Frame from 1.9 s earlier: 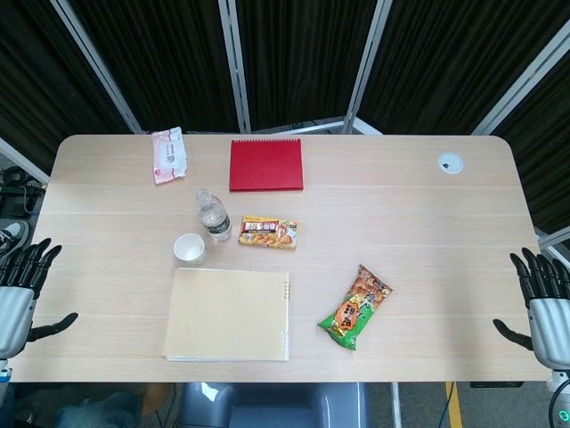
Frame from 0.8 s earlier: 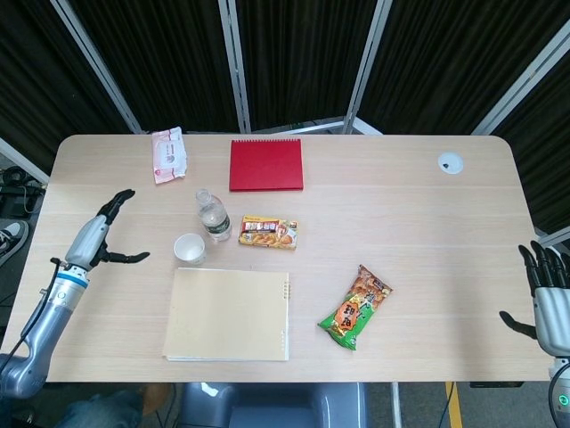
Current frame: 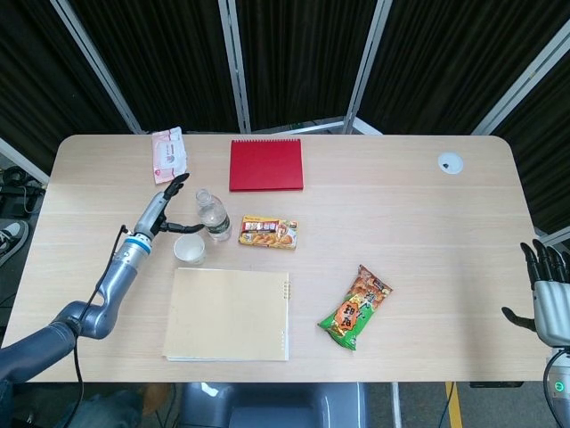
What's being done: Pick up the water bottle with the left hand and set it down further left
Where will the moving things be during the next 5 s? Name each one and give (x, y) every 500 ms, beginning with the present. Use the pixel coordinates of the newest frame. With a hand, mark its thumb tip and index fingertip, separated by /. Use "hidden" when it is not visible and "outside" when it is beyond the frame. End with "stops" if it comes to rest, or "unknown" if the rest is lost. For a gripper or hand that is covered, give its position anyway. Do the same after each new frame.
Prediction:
clear plastic water bottle: (214, 217) (214, 217) (216, 216) (221, 216) (218, 213) (193, 197) (159, 198) (134, 219) (142, 220) (139, 224) (134, 223)
left robot hand: (203, 226)/(189, 175) (224, 222)/(208, 173) (232, 221)/(222, 178) (241, 223)/(238, 192) (235, 212)/(237, 205) (211, 200)/(213, 192) (178, 204)/(180, 196) (152, 228)/(154, 218) (158, 232)/(161, 213) (153, 239)/(160, 217) (150, 240)/(159, 215)
right robot hand: (503, 309)/(522, 243) (508, 309)/(528, 244) (511, 309)/(533, 243) (513, 308)/(536, 243) (513, 309)/(537, 244) (511, 310)/(534, 245) (508, 312)/(530, 246) (504, 313)/(525, 247) (508, 313)/(530, 248) stops

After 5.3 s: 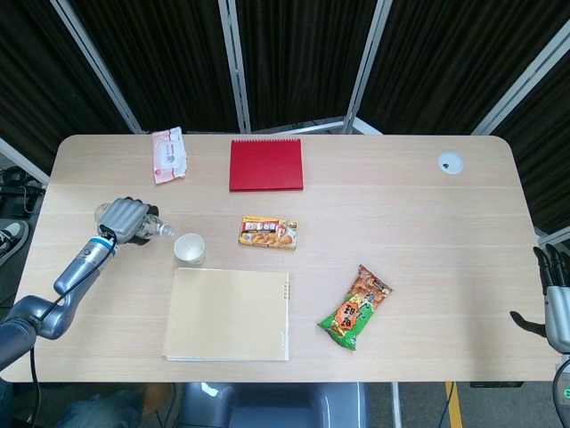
clear plastic water bottle: (132, 222) (131, 219) (130, 215) (128, 213) (129, 214) (136, 219) (143, 216) (141, 211) (149, 220) (152, 227) (149, 230)
left robot hand: (149, 240)/(159, 214) (147, 239)/(159, 212) (145, 236)/(159, 210) (143, 235)/(158, 208) (144, 235)/(158, 209) (152, 237)/(163, 210) (160, 225)/(163, 208) (160, 210)/(160, 205) (167, 214)/(166, 207) (173, 224)/(170, 205) (166, 234)/(160, 198)

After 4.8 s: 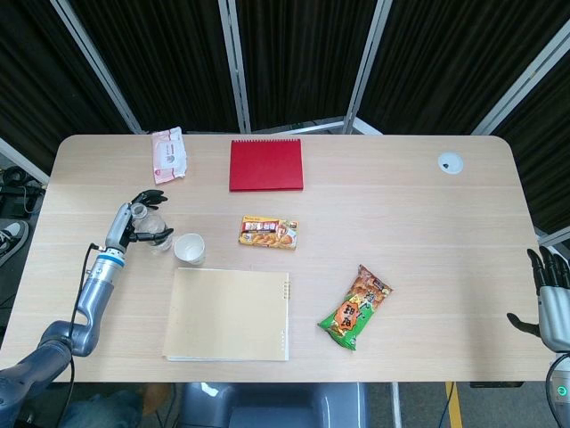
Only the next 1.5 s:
left robot hand: (173, 230)/(167, 199) (157, 239)/(150, 197) (117, 250)/(102, 194) (90, 259)/(70, 193)

